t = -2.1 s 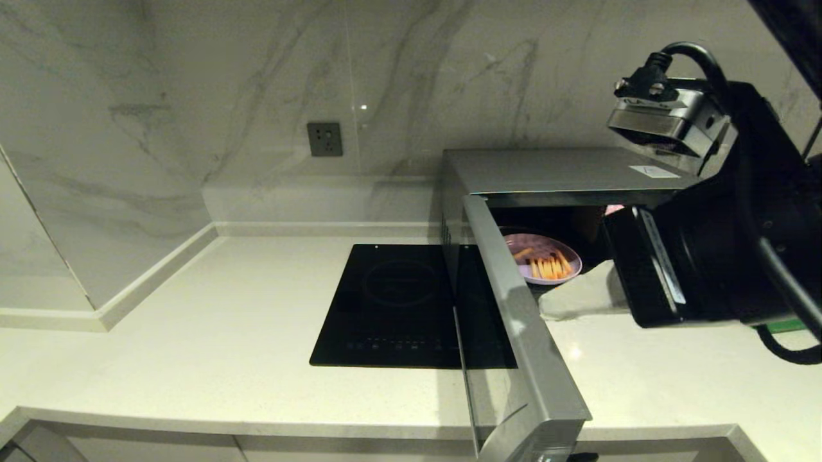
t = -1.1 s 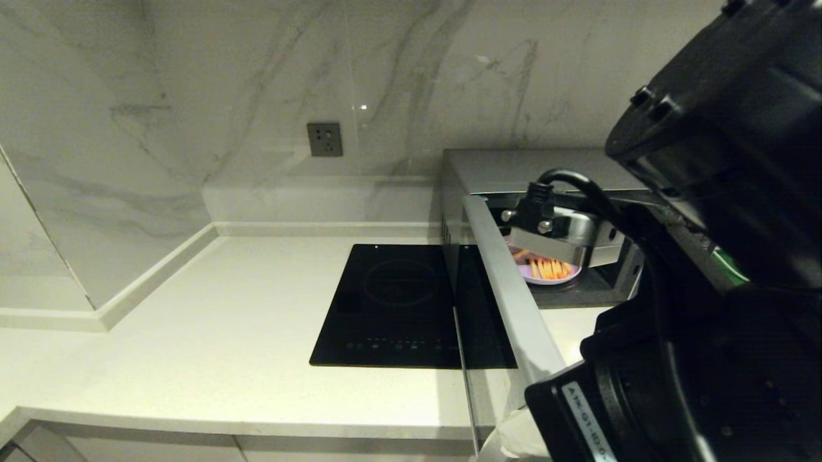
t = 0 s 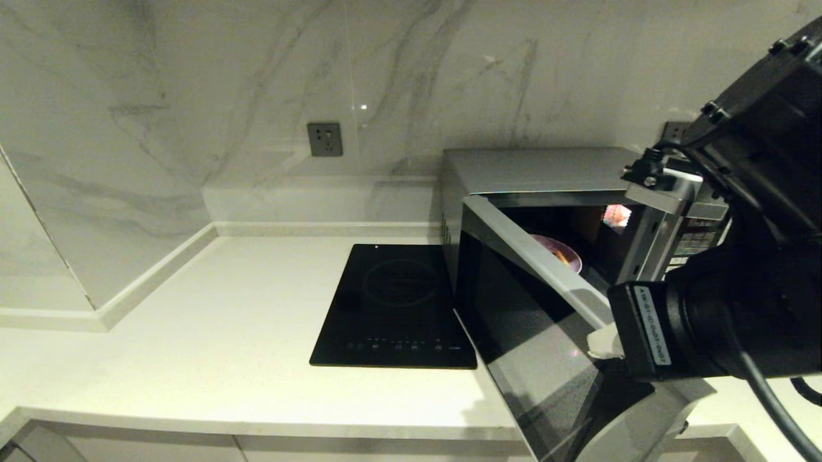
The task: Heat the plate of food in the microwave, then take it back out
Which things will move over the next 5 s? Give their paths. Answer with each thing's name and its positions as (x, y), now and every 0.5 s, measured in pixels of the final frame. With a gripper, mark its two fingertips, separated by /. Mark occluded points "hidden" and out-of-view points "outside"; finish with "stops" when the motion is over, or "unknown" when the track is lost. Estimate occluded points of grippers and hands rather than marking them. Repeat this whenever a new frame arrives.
microwave door: (565, 353) (589, 344) (608, 325) (599, 302) (587, 279) (577, 260) (576, 258) stops
robot's right gripper: (598, 340)/(600, 340) (626, 339)/(628, 339) (664, 275)/(666, 276) (704, 250)/(706, 252) (709, 237)/(711, 237) (688, 233)/(690, 234) (682, 224)/(683, 225) (676, 216)/(677, 217) (673, 214)/(674, 215) (667, 211)/(668, 212) (675, 218)/(677, 219)

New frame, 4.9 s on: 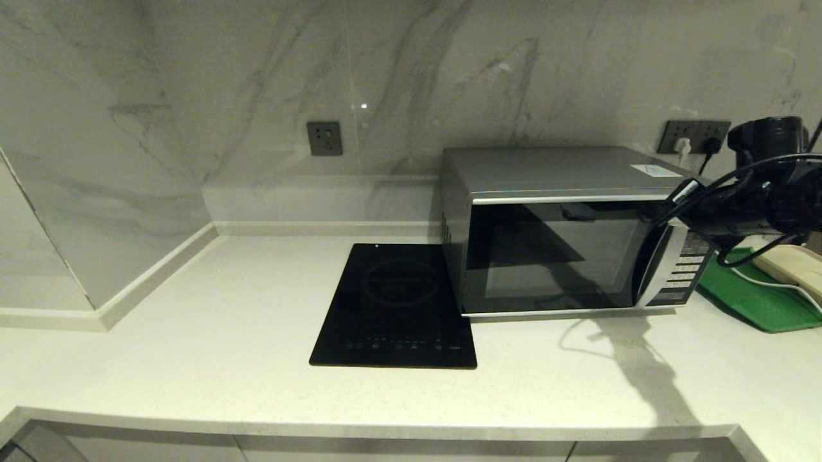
robot's right gripper: (671, 216)/(672, 217) (687, 225)/(688, 226) (689, 236)/(691, 237) (604, 228)/(606, 228) (542, 224)/(543, 225) (504, 218)/(505, 218) (488, 213)/(489, 214) (486, 203)/(487, 203) (486, 203)/(487, 204) (522, 190)/(523, 191) (687, 266)/(688, 267)

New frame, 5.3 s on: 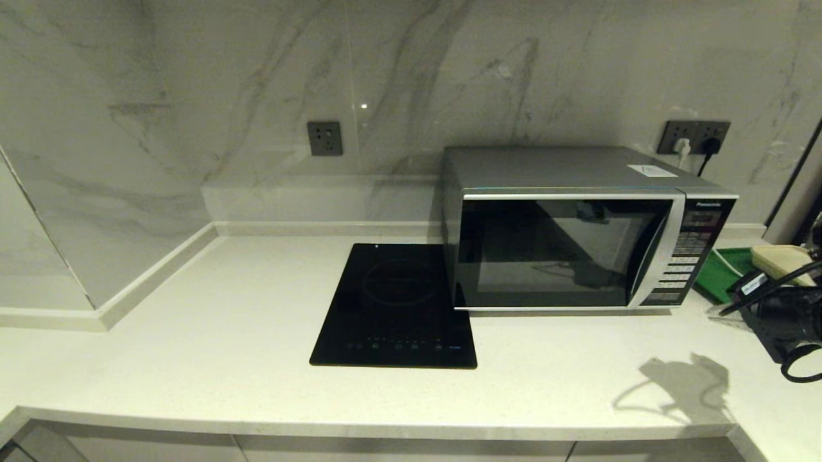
robot's right gripper: (711, 311)/(713, 313) (688, 327)/(689, 328) (675, 320)/(675, 321) (675, 311)/(676, 312) (675, 308)/(676, 309) (674, 303)/(674, 304) (671, 298)/(672, 299) (666, 294)/(667, 295) (664, 298)/(665, 299) (667, 296)/(668, 297) (668, 309)/(668, 310)

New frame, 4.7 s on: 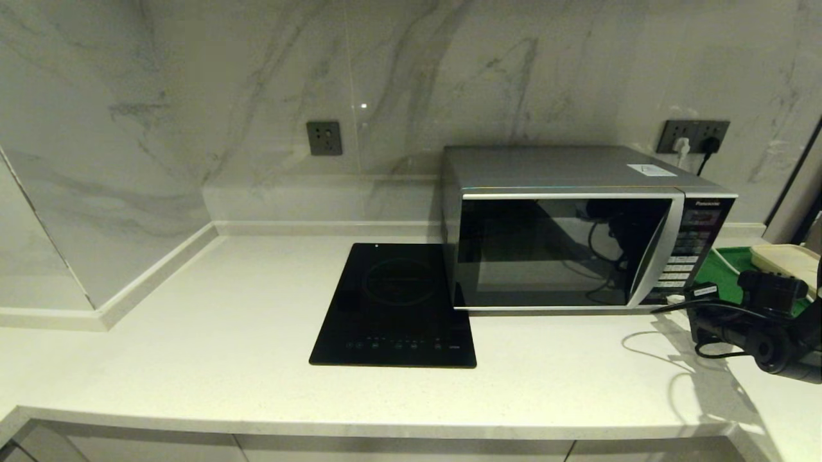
robot's right gripper: (668, 295)/(668, 296) (671, 319)/(671, 320) (687, 319)/(688, 320) (716, 268)/(718, 269) (821, 246)/outside outside outside outside outside outside outside

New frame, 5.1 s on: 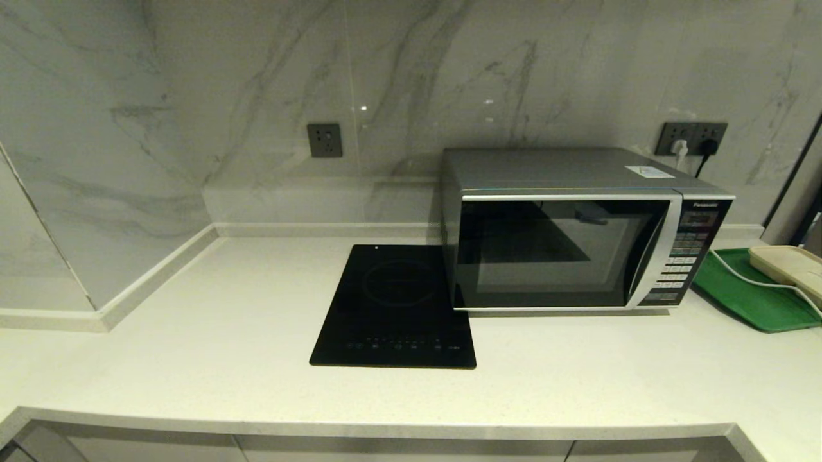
robot's right gripper: outside outside outside (741, 223)/(743, 223) (647, 249)/(688, 253) (623, 256)/(675, 267) (635, 250)/(691, 264) (642, 243)/(699, 258) (657, 245)/(713, 262) (666, 250)/(725, 271) (676, 258)/(738, 283)

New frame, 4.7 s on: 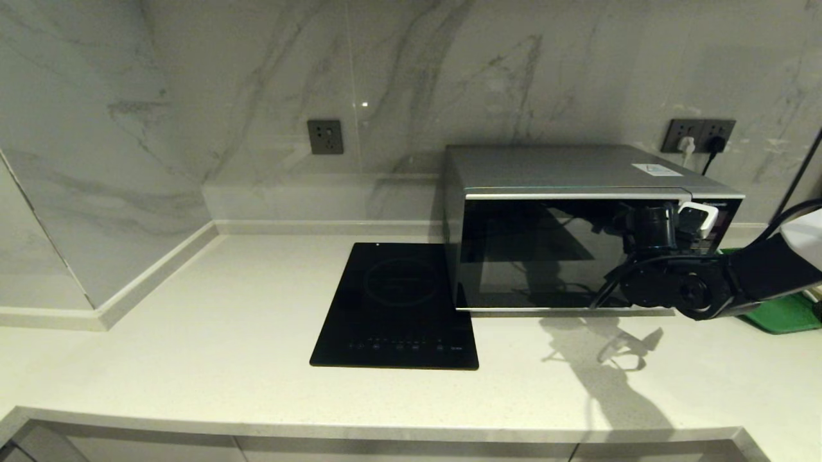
microwave door: (569, 252) (574, 254) (578, 260) stops
robot's right gripper: (669, 254)/(730, 277) (679, 257)/(742, 283) (689, 251)/(759, 278) (635, 275)/(690, 290) (691, 237)/(694, 238) (727, 157)/(729, 158) (697, 177)/(698, 178) (696, 181)/(697, 182) (683, 173)/(684, 175) (680, 183)/(681, 184) (676, 193)/(677, 194)

